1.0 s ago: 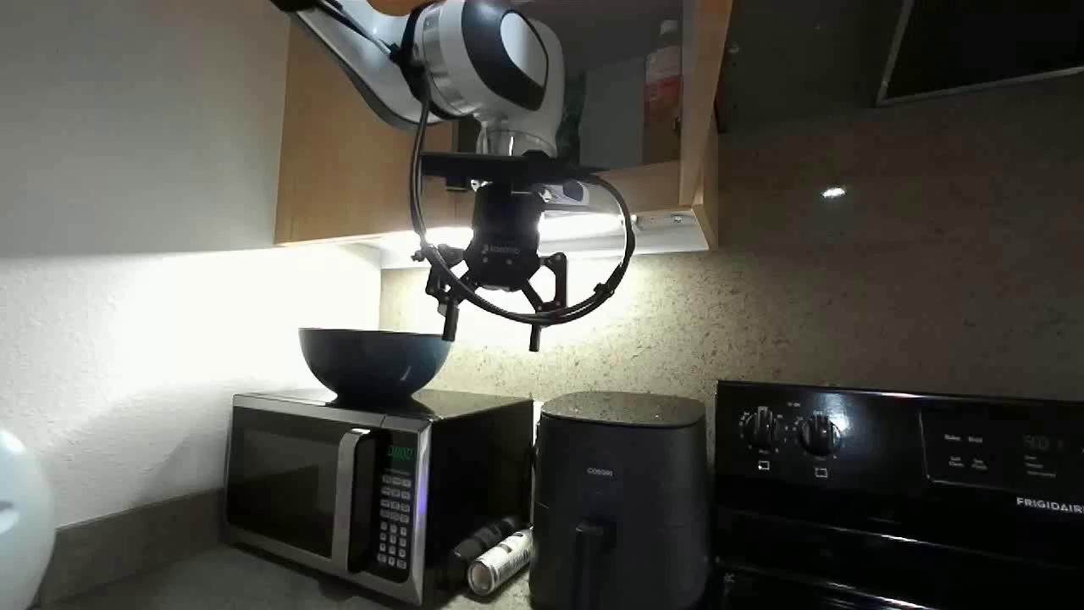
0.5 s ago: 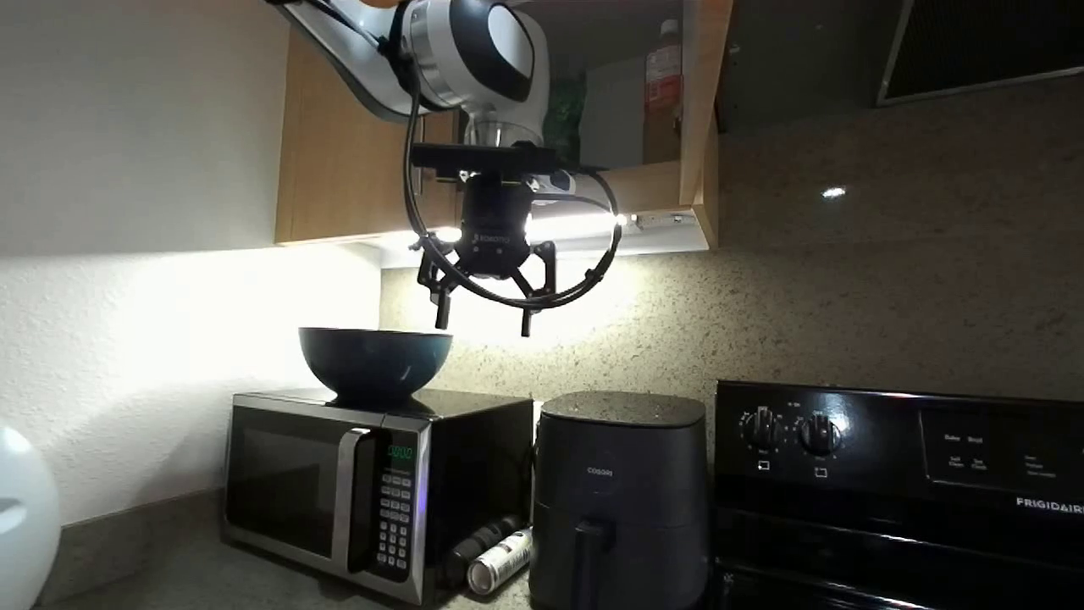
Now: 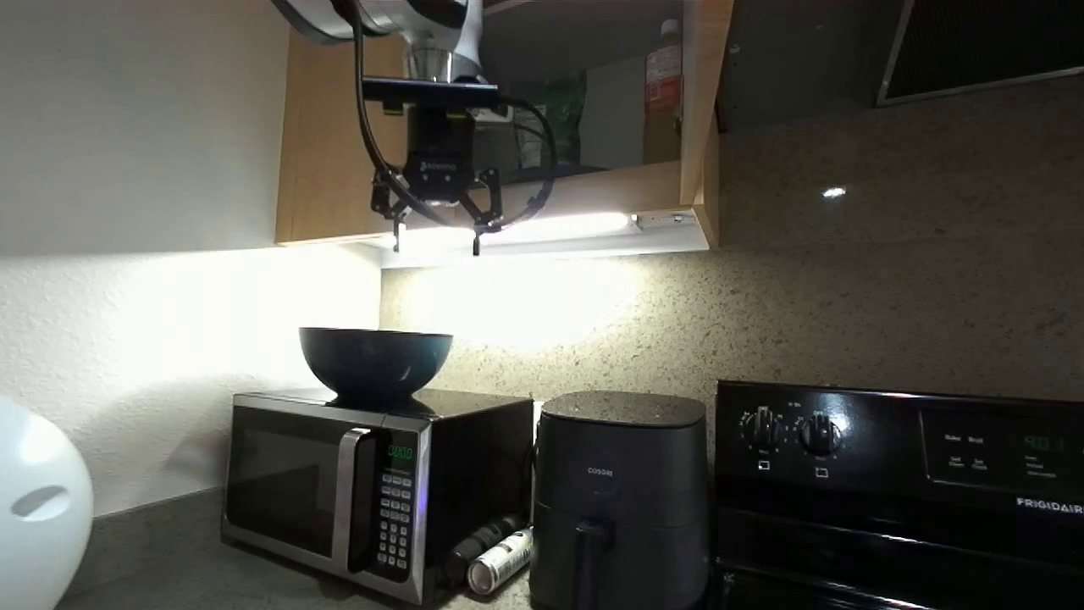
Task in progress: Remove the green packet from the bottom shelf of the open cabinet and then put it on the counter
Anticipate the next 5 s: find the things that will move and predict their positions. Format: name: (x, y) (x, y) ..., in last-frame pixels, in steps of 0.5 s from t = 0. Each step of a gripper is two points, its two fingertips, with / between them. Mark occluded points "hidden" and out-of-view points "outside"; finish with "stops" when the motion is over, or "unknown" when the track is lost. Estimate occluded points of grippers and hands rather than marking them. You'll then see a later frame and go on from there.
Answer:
gripper: (475, 257)/(405, 254) (470, 212)/(401, 212) (464, 165)/(407, 168) (463, 120)/(410, 124) (501, 101)/(451, 109) (531, 111)/(483, 122) (527, 121)/(480, 131) (529, 127)/(483, 136) (543, 137)/(499, 152) (536, 152)/(495, 167) (533, 156)/(512, 164)

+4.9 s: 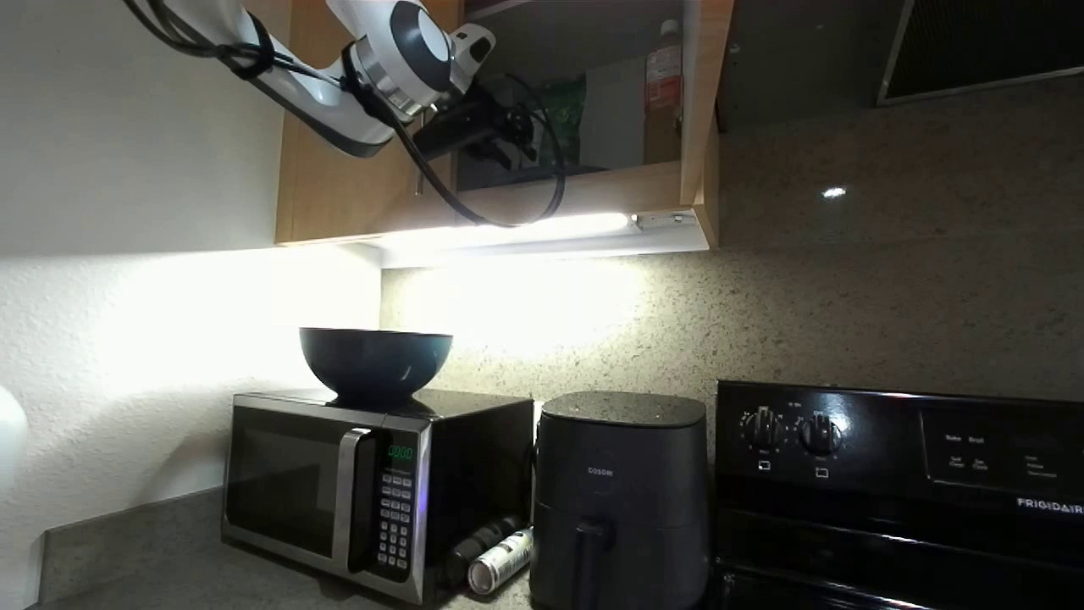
green packet: (550, 122) (549, 120) (549, 120) (549, 122) (548, 123) (547, 127) (564, 122) (583, 114) (593, 107) hidden hidden
gripper: (533, 157)/(510, 165) (524, 153)/(521, 154) (524, 154)/(520, 155) (533, 151)/(513, 159) (551, 150)/(513, 168) (548, 160)/(522, 174) (556, 160)/(548, 165) (570, 134)/(570, 134) (570, 83)/(570, 83) (566, 50)/(566, 51) (575, 45)/(563, 54)

